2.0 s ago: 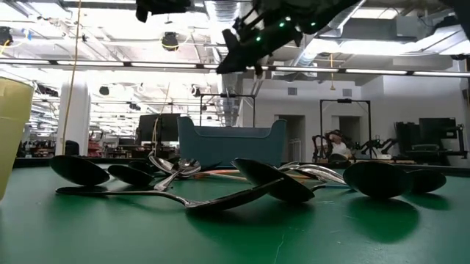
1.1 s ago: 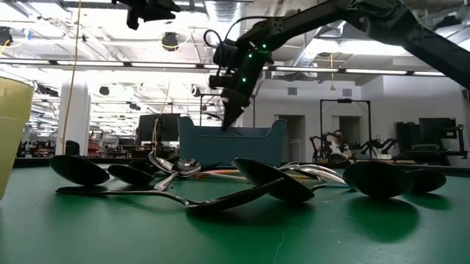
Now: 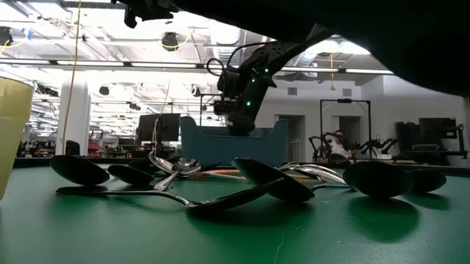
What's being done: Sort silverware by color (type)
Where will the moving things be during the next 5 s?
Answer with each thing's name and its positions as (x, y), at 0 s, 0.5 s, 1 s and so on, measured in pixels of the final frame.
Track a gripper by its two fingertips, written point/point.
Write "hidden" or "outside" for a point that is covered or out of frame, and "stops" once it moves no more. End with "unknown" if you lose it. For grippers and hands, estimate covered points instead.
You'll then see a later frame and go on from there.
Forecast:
robot's left gripper: (173, 18)/(177, 13) (173, 18)/(177, 13) (173, 22)/(177, 17) (175, 26)/(179, 21) (179, 22)/(182, 15) (196, 8)/outside outside (212, 29)/(211, 24) (254, 71)/(250, 67) (267, 126)/(262, 124) (267, 156)/(263, 158)
robot's right gripper: (227, 154)/(227, 154) (226, 153)/(226, 153) (224, 152)/(225, 152) (219, 110)/(220, 112) (248, 38)/(248, 42) outside/(292, 6) outside (347, 9)/(345, 18) (347, 41)/(345, 50) stops

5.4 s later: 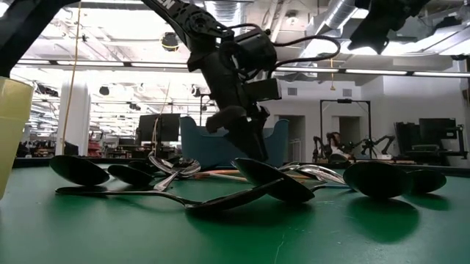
grey plastic utensil: (263, 175) (263, 175) (263, 175) (261, 172) (263, 137) (251, 42) hidden hidden hidden hidden hidden
robot's left gripper: (267, 157)/(264, 160) (266, 159)/(263, 163) (264, 172)/(261, 175) (262, 176)/(262, 176) (265, 137)/(265, 137) (252, 40)/(252, 40) outside outside outside outside outside
robot's right gripper: (347, 39)/(345, 49) (344, 37)/(343, 47) (345, 38)/(343, 47) (344, 37)/(342, 47) (335, 27)/(333, 37) outside/(314, 2) outside outside outside outside outside

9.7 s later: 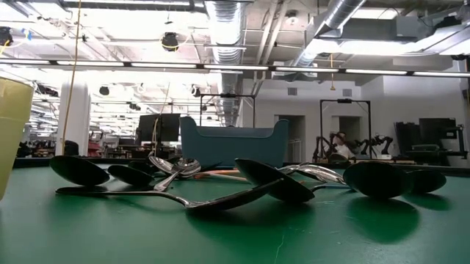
robot's left gripper: outside outside outside outside outside (199, 38)/(198, 34) (190, 97)/(184, 94) (163, 130)/(149, 130) (137, 145)/(110, 147) (136, 170)/(108, 173) (125, 174)/(105, 176)

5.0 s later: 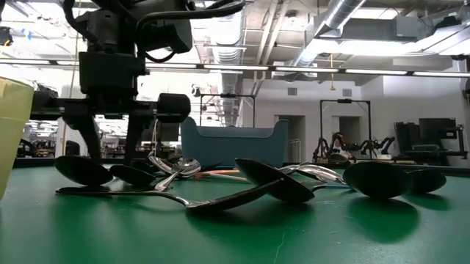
dark blue plastic spoon: (89, 172) (94, 172) (120, 172) (167, 111) (205, 29) (225, 4) (226, 4) (227, 4) (229, 4) (230, 4) hidden
dark spoon: (135, 175) (139, 175) (157, 174) (170, 172) stops
shiny metal spoon: (175, 175) (176, 175) (182, 175) (192, 175) stops
robot's left gripper: (125, 174)/(105, 176) (116, 181)/(114, 181) (118, 178)/(117, 178) (151, 125)/(151, 125) (217, 16)/(217, 16) outside outside outside outside outside outside
robot's right gripper: outside outside outside outside (328, 32)/(319, 39) outside outside outside outside outside outside

